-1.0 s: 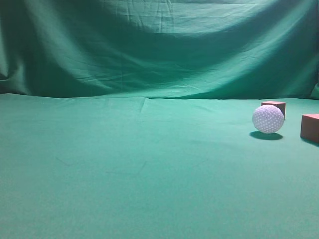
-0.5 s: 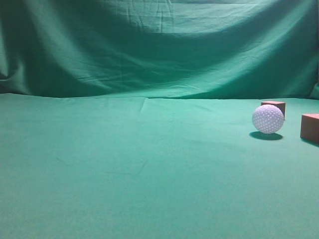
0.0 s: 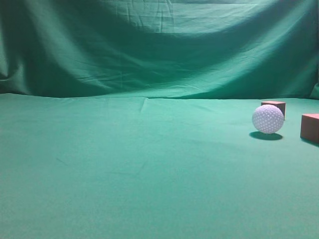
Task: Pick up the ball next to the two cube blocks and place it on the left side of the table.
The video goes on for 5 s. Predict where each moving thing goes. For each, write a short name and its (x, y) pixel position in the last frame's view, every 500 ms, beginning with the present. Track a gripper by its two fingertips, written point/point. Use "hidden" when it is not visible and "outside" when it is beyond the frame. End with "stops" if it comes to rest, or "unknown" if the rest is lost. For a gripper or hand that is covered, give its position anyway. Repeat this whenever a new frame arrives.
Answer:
white dimpled ball: (268, 119) (268, 119) (268, 119) (268, 119) (268, 119) (269, 119) (258, 105) (135, 25) (26, 68) (22, 96) (28, 106)
robot's right gripper: outside outside outside outside (281, 74)/(314, 74) (254, 121)/(283, 119) (249, 111)/(264, 109) (118, 21)/(134, 25) (14, 65)/(32, 66) (7, 96)/(26, 95) outside/(34, 81)

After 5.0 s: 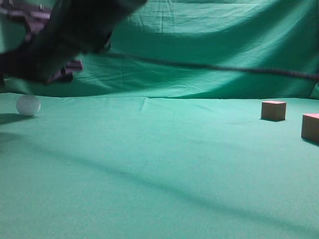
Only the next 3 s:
robot's right gripper: outside/(34, 81) outside outside stops

